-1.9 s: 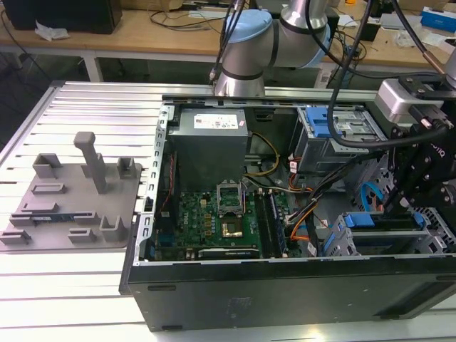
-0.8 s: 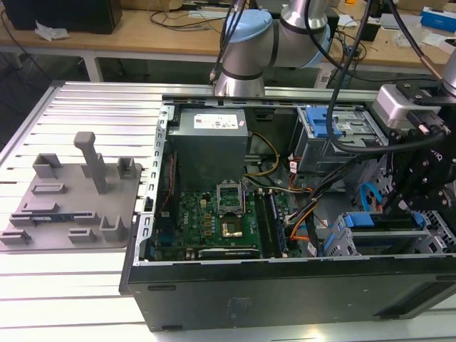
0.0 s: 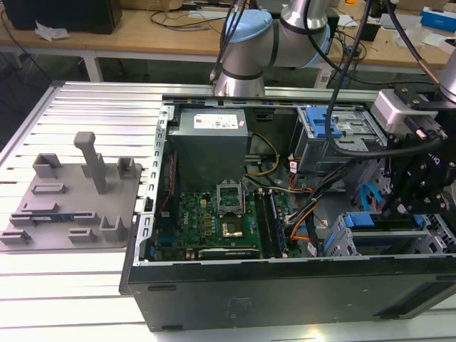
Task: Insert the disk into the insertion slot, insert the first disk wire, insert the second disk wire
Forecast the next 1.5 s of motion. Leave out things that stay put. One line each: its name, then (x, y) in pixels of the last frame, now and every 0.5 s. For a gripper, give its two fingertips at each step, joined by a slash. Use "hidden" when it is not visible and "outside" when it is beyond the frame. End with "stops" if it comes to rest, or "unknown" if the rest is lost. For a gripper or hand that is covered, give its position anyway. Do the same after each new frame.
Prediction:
gripper: (391, 210)/(393, 214) (393, 204)/(398, 212) (404, 191)/(409, 198) (411, 187)/(412, 187)

